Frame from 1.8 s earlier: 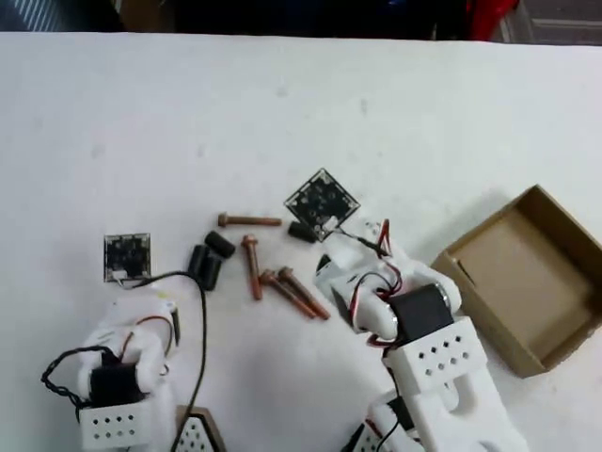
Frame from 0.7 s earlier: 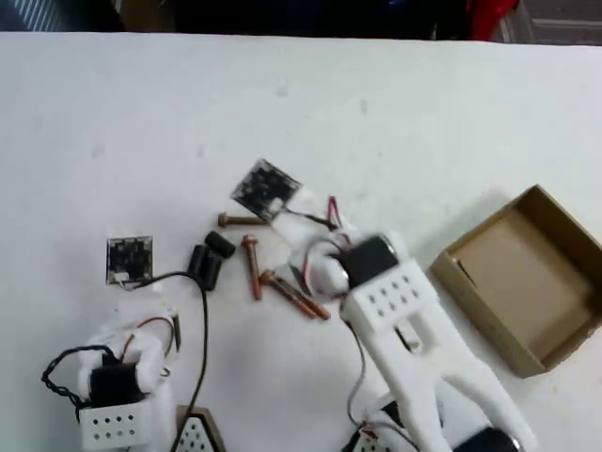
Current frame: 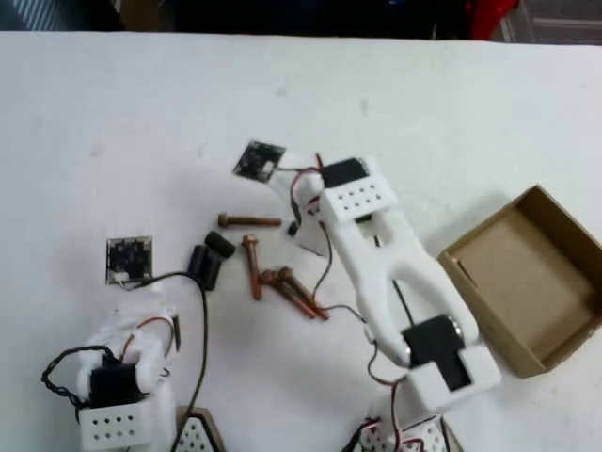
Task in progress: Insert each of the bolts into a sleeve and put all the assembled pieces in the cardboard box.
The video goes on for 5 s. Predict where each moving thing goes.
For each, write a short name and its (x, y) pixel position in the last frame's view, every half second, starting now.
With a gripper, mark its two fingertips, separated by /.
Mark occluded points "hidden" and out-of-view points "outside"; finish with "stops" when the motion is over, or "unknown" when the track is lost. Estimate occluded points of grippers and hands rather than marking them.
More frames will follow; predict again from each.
right gripper: (297, 239)/(318, 232) (294, 238)/(325, 234) (289, 236)/(321, 234) (282, 234)/(318, 232) (284, 232)/(318, 232) (293, 231)/(314, 233) (294, 231)/(312, 232) (293, 209)/(310, 208) (306, 193)/(321, 188) (322, 205)/(337, 197) (337, 234)/(352, 225)

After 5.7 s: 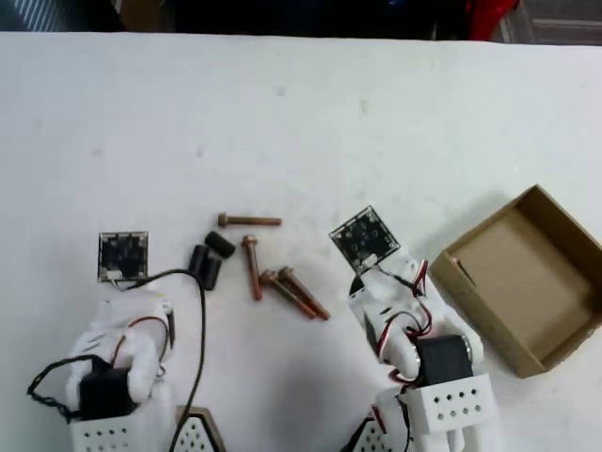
copper-coloured bolt: (252, 267) (252, 267) (252, 267) (252, 267) (252, 267) (252, 267) (251, 267) (246, 265) (246, 265) (260, 248) (237, 224)
left gripper: (150, 299)/(160, 299) (174, 282)/(184, 282) (197, 264)/(208, 265) (220, 247)/(232, 249) (228, 250)/(256, 251) (234, 249)/(266, 249) (237, 249)/(267, 248) (238, 250)/(253, 250) (239, 250)/(253, 250) (252, 234)/(265, 236) (229, 212)/(243, 214)
right gripper: (358, 273)/(373, 264) (359, 270)/(374, 262) (360, 267)/(375, 260) (360, 264)/(376, 258) (360, 264)/(376, 258) (360, 264)/(376, 258) (360, 264)/(376, 258) (360, 265)/(376, 259) (360, 265)/(376, 259) (359, 267)/(375, 262) (330, 260)/(346, 252)

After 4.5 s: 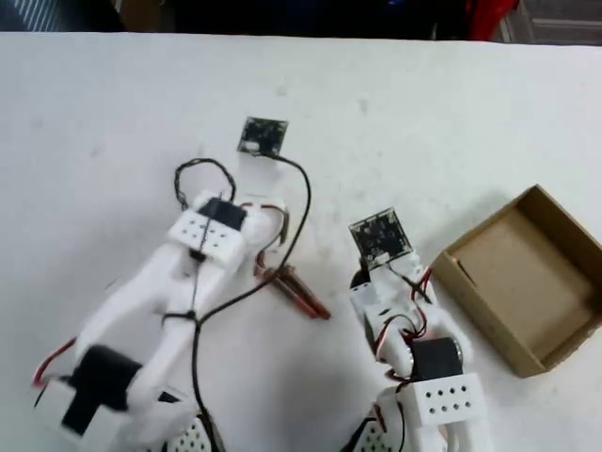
black sleeve: hidden hidden hidden (286, 234) (276, 232) (266, 230) (261, 229) stops
copper-coloured bolt: (260, 248) (237, 224) (214, 201) (194, 180) (213, 176) (232, 171) (243, 171) (243, 177) (244, 184) (250, 203) (256, 216)
left gripper: (252, 234)/(265, 236) (229, 212)/(243, 214) (206, 190)/(220, 191) (185, 170)/(200, 172) (204, 166)/(221, 169) (224, 162)/(241, 165) (235, 163)/(253, 165) (234, 169)/(252, 171) (235, 176)/(253, 178) (242, 196)/(260, 199) (242, 204)/(270, 211)
right gripper: (359, 267)/(375, 262) (330, 260)/(346, 252) (300, 253)/(316, 243) (275, 238)/(292, 226) (265, 233)/(282, 221) (256, 228)/(272, 217) stops

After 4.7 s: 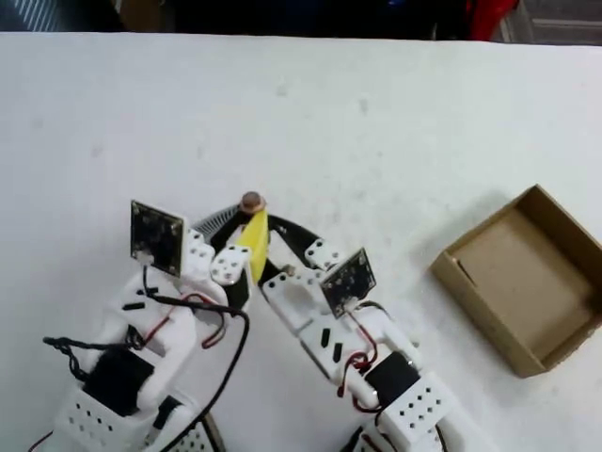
black sleeve: (261, 232) (261, 228) (262, 224) (275, 220) (306, 214) hidden hidden hidden hidden (474, 274) (476, 276)
copper-coloured bolt: (254, 215) (258, 217) (261, 220) (276, 220) (307, 218) hidden hidden hidden hidden hidden hidden
left gripper: (245, 207)/(263, 210) (239, 202)/(274, 211) (233, 197)/(284, 212) (215, 195)/(263, 210) (178, 198)/(196, 204) (163, 218)/(169, 218) (164, 248)/(171, 247) (167, 268)/(174, 267) (168, 278)/(177, 277) (168, 278)/(177, 277) (159, 284)/(167, 283)
right gripper: (252, 228)/(268, 217) (252, 226)/(270, 215) (252, 225)/(271, 213) (264, 221)/(284, 209) (295, 213)/(315, 203) (358, 209)/(376, 200) (441, 206)/(458, 200) (490, 225)/(507, 225) (499, 253)/(515, 256) (471, 280)/(494, 268) (420, 272)/(440, 261)

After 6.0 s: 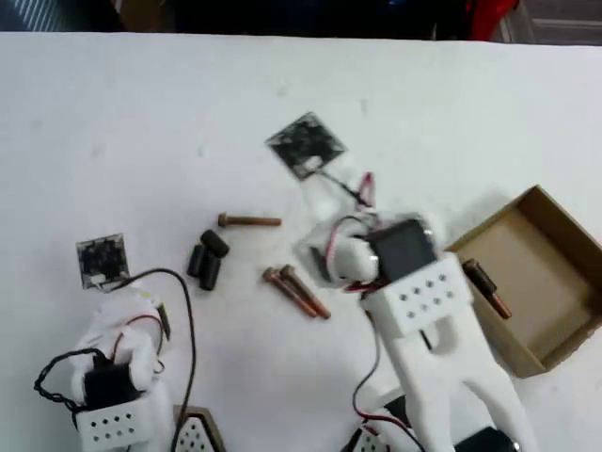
black sleeve: (214, 243) (214, 243) hidden hidden hidden hidden hidden hidden hidden (349, 147) (360, 188)
black sleeve: (211, 273) (211, 273) (211, 273) (211, 273) (210, 274) (211, 278) (216, 282) (221, 285) stops
left gripper: (139, 298)/(149, 295) (123, 300)/(133, 298) (122, 301)/(132, 299) (122, 301)/(132, 299) (122, 301)/(132, 299) (122, 301)/(132, 299) (122, 301)/(132, 299) (122, 301)/(132, 299) (126, 301)/(135, 298) (129, 300)/(138, 298) (139, 299)/(149, 297)
right gripper: (317, 255)/(331, 245) (240, 245)/(253, 234) (210, 243)/(228, 230) (204, 248)/(226, 233) (199, 251)/(226, 236) (199, 256)/(224, 241) (204, 257)/(223, 245) (208, 223)/(223, 213) (267, 165)/(282, 155) (333, 162)/(350, 152) (354, 204)/(372, 194)

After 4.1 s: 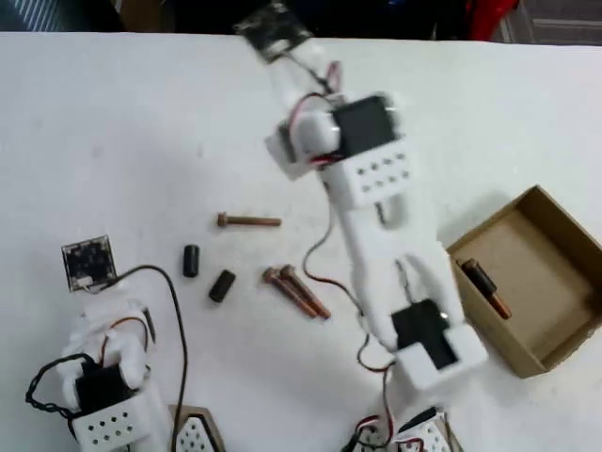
black sleeve: hidden (349, 147) (363, 198) (359, 223) hidden hidden (358, 249) stops
left gripper: (127, 300)/(136, 298) (129, 300)/(138, 298) (142, 299)/(151, 297) (136, 293)/(146, 291) (144, 277)/(153, 276) (155, 262)/(164, 261) (184, 246)/(195, 247) (209, 229)/(221, 231) (229, 220)/(245, 218) (243, 223)/(264, 213) (246, 228)/(282, 210)
right gripper: (282, 153)/(297, 143) (345, 164)/(363, 154) (357, 214)/(374, 204) (353, 237)/(371, 228) (351, 245)/(369, 236) (349, 251)/(367, 244) (349, 256)/(368, 249) (349, 259)/(368, 252) stops

